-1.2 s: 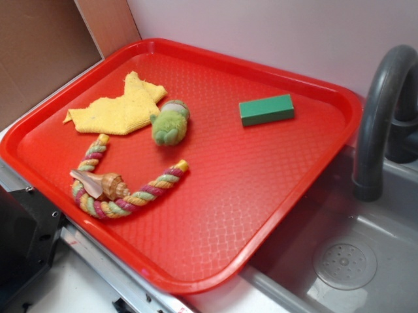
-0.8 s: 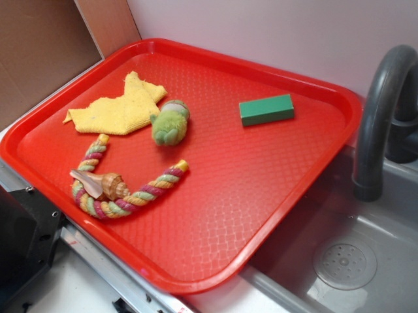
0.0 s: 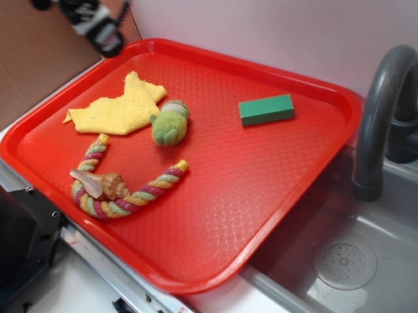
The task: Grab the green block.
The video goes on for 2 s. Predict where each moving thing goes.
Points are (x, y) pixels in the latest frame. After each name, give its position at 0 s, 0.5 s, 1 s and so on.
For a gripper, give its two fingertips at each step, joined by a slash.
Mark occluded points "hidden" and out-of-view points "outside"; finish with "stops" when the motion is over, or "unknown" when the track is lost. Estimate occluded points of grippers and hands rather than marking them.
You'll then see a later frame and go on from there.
robot's right gripper: (93, 19)/(117, 44) (194, 55)/(218, 79) (247, 81)/(266, 107) (262, 102)/(278, 129) (269, 105)/(282, 127)

